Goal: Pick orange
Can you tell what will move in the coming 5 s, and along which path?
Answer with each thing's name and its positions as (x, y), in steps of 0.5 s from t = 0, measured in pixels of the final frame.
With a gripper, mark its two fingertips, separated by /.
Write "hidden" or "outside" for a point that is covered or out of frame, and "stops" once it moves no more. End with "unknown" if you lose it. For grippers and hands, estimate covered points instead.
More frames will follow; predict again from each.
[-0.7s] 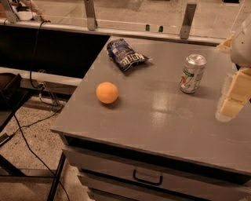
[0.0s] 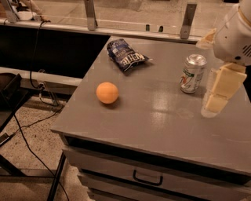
orange: (107, 93) (107, 93) (107, 93) (107, 93) (107, 93) (107, 93) (107, 93) (107, 93) (107, 93) (107, 90) (107, 81)
robot gripper: (208, 115)/(198, 45) (171, 110)/(158, 42) (138, 109)/(126, 47) (122, 106)/(114, 55) (114, 107)/(108, 60) (111, 109)/(106, 64) (110, 110)/(105, 66) (110, 112)/(106, 71) (109, 110)/(105, 78) (107, 104)/(105, 80) (107, 95)/(104, 72)

